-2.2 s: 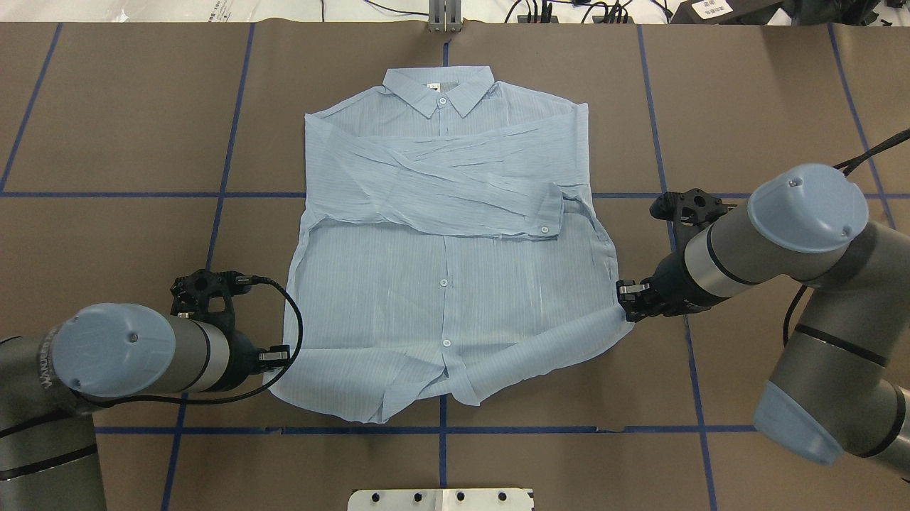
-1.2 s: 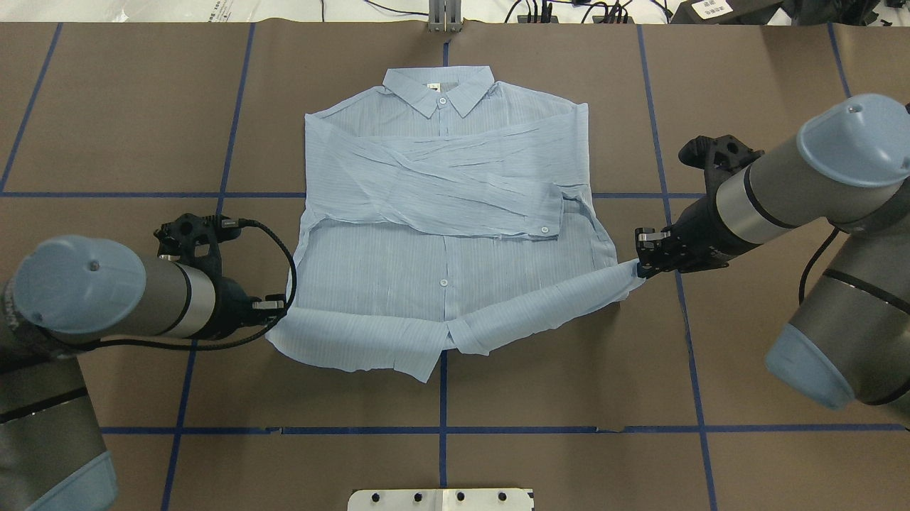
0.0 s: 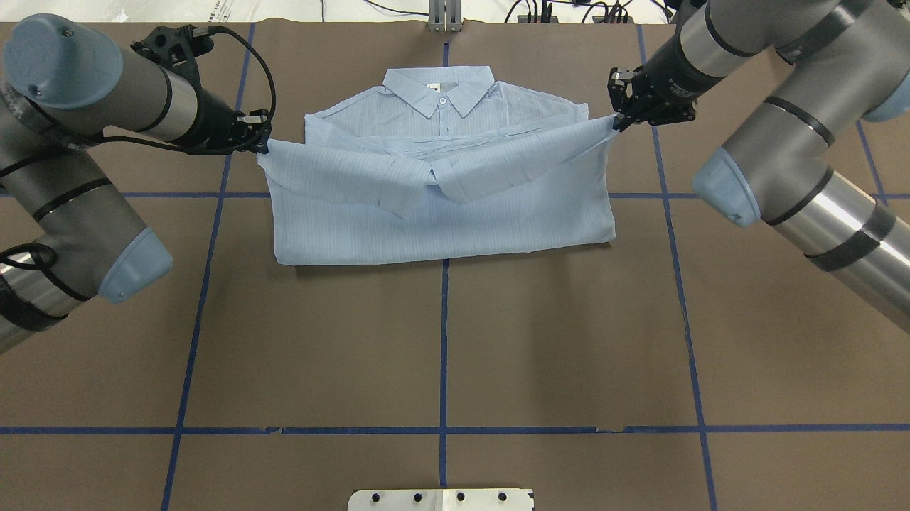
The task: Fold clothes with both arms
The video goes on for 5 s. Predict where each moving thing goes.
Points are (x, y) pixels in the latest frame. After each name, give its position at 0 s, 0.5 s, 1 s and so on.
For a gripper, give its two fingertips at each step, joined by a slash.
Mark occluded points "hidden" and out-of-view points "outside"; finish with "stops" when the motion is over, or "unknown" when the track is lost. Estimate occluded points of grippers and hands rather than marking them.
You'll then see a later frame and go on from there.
robot's left gripper: (266, 149)/(266, 149) (281, 130)/(281, 130) (286, 126)/(286, 126) (287, 118)/(287, 118) (284, 116)/(284, 116) (289, 112)/(289, 112) (276, 112)/(299, 105) (257, 107)/(301, 93) stops
robot's right gripper: (616, 127)/(616, 127) (603, 98)/(603, 98) (595, 85)/(595, 85) (598, 82)/(598, 82) (600, 79)/(600, 79) (593, 77)/(593, 77) (589, 81)/(599, 85) (572, 83)/(617, 97) (577, 158)/(624, 171) (581, 198)/(626, 208) (585, 207)/(616, 213)

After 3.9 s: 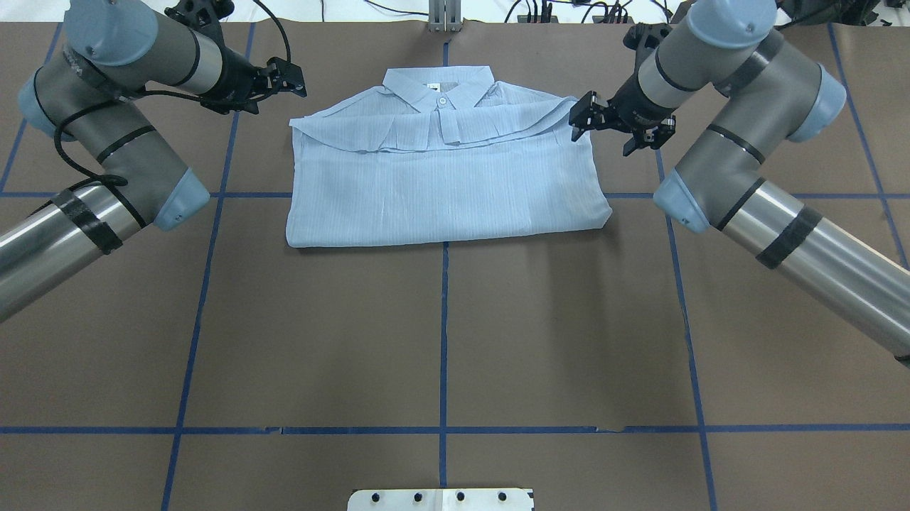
light blue collared shirt: (448, 166) (448, 166) (448, 166) (456, 171) (471, 180) (487, 189) (527, 232) (570, 310) (587, 362) stops
robot's left gripper: (260, 108)/(303, 93) (261, 107)/(305, 91) (261, 107)/(305, 92) (258, 108)/(302, 94) (258, 108)/(302, 93) (258, 109)/(302, 94) (257, 109)/(301, 94) (254, 112)/(297, 97) (256, 115)/(300, 100) (298, 148)/(342, 128) (361, 241)/(407, 215)
robot's right gripper: (575, 138)/(622, 151) (580, 192)/(627, 202) (583, 206)/(621, 213) (597, 207)/(601, 208) (602, 205)/(602, 205) (643, 238)/(643, 238) (683, 333)/(683, 333) (705, 498)/(706, 498) outside (625, 400)/(678, 394) (634, 299)/(686, 302)

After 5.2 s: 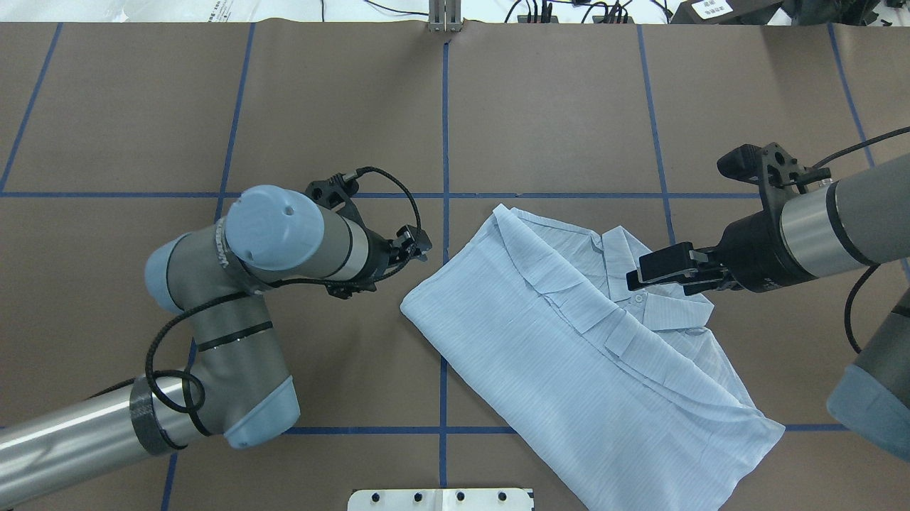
light blue collared shirt: (587, 362) (587, 362) (587, 362) (587, 362) (587, 362) (586, 361) (557, 334) (507, 291) (497, 275) (487, 259) (481, 249)
robot's left gripper: (374, 281)/(420, 255) (384, 325)/(427, 301) (400, 322)/(440, 300) (401, 322)/(439, 301) (408, 319)/(432, 305) (419, 306)/(420, 306) (392, 235)/(392, 235) (402, 143)/(403, 143) (418, 108)/(418, 108) (415, 98)/(415, 98) (409, 95)/(410, 94)
robot's right gripper: (629, 284)/(681, 288) (626, 279)/(678, 284) (626, 278)/(677, 283) (626, 277)/(677, 282) (625, 278)/(677, 283) (626, 276)/(677, 281) (622, 270)/(674, 275) (616, 264)/(667, 270) (614, 263)/(666, 269) (607, 258)/(659, 264) (607, 258)/(659, 264)

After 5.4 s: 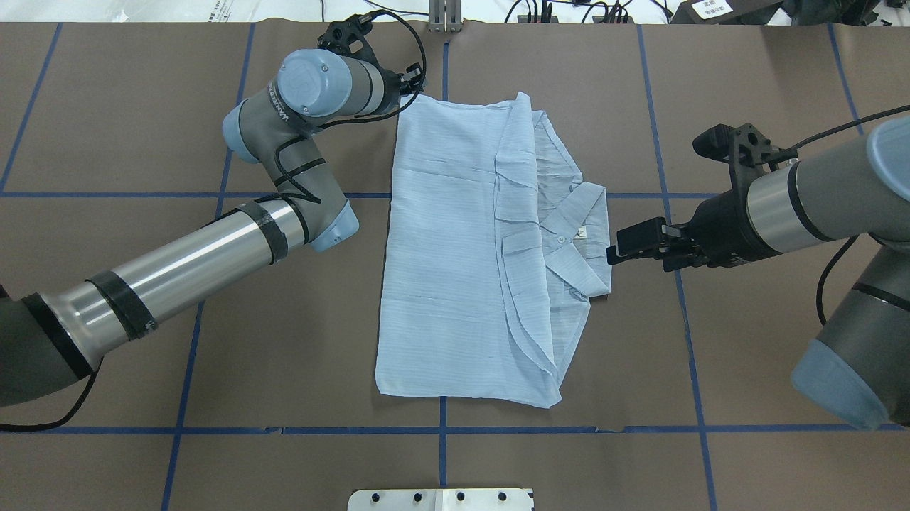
robot's left gripper: (398, 99)/(417, 88) (355, 97)/(395, 75) (289, 112)/(333, 96) (269, 117)/(314, 104) stops
robot's right gripper: (609, 258)/(660, 264) (595, 261)/(647, 265) (517, 288)/(574, 283) (500, 329)/(552, 310) (512, 353)/(561, 331) (518, 347)/(567, 325) (547, 333)/(594, 310) (623, 334)/(671, 309) (602, 302)/(652, 278) (538, 254)/(588, 230) (520, 222)/(566, 198)

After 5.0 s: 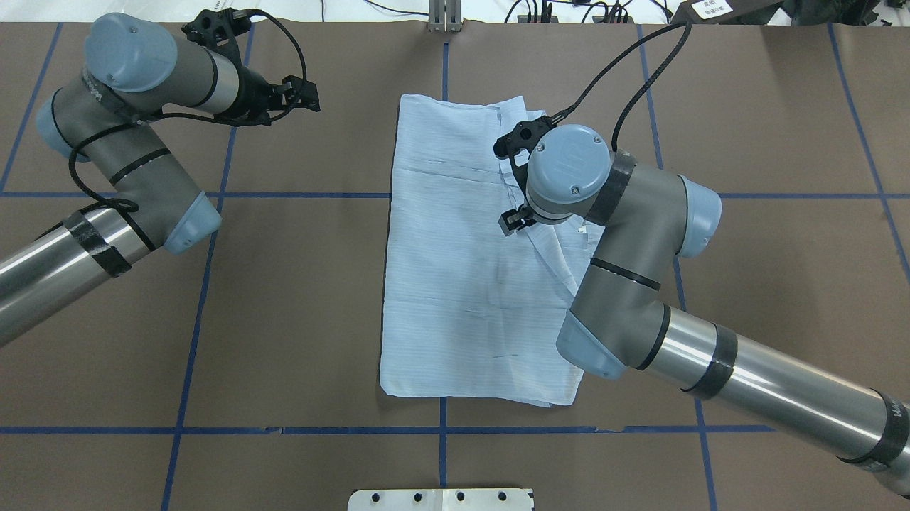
robot's left gripper: (272, 119)/(317, 107) (274, 118)/(319, 105) (274, 118)/(318, 105) (275, 117)/(320, 105) (276, 116)/(321, 104) (277, 116)/(322, 103) (283, 111)/(328, 98) (292, 106)/(337, 92) (297, 103)/(343, 89) (274, 137)/(319, 122) (303, 250)/(348, 227)
robot's right gripper: (521, 224)/(567, 200) (516, 209)/(561, 185) (512, 207)/(556, 184) (513, 209)/(556, 186) (515, 214)/(558, 191) (521, 214)/(564, 191) (552, 205)/(594, 179) (596, 175)/(637, 148) (574, 156)/(616, 130) (565, 167)/(613, 147) (593, 208)/(648, 198)

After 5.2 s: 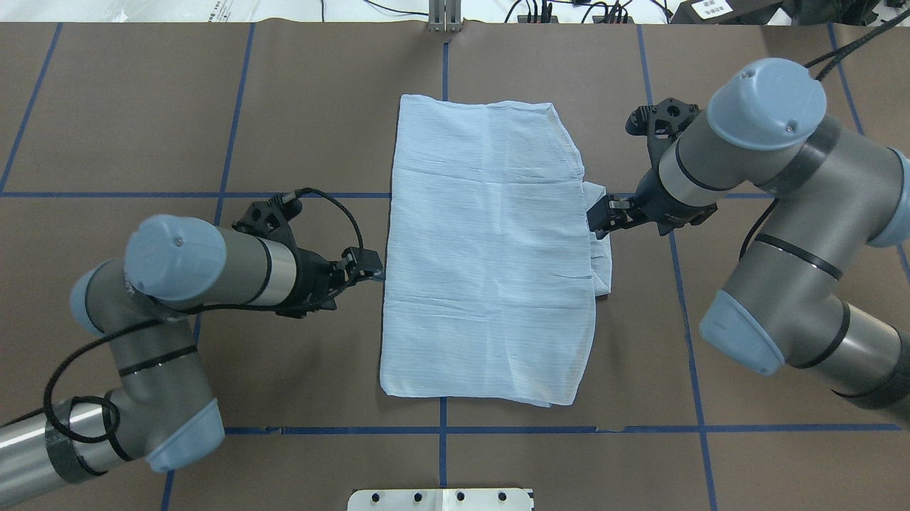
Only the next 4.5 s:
robot's left gripper: (335, 298)/(379, 273) (370, 357)/(418, 333) (374, 375)/(418, 354) (376, 380)/(415, 361) (381, 378)/(411, 364) (384, 378)/(410, 365) (396, 372)/(397, 372) stops
robot's right gripper: (599, 233)/(656, 229) (612, 265)/(670, 261) (613, 271)/(671, 267) (612, 274)/(670, 270) (612, 274)/(670, 270) (612, 274)/(670, 270) (611, 274)/(669, 270) (580, 292)/(640, 298) (522, 347)/(581, 365) (516, 373)/(571, 394)

